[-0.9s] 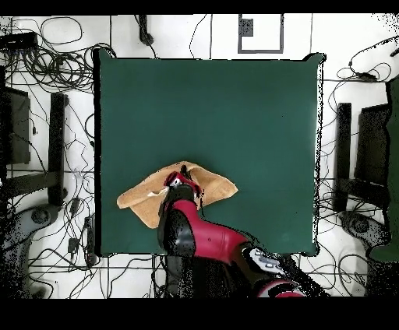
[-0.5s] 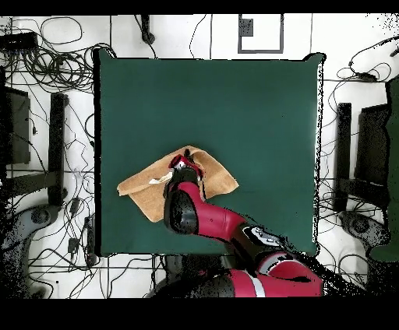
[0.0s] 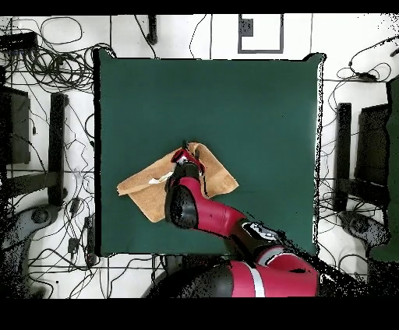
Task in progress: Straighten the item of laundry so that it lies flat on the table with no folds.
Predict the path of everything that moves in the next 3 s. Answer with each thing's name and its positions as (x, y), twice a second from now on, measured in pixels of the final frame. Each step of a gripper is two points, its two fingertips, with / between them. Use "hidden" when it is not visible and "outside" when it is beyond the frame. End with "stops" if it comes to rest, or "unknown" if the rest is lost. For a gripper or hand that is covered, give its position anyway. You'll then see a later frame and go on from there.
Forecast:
gripper: (189, 140)/(197, 148) (194, 134)/(202, 142) (194, 141)/(202, 150) (186, 150)/(194, 158) (183, 159)/(190, 168) (182, 167)/(188, 177) (183, 159)/(189, 169)

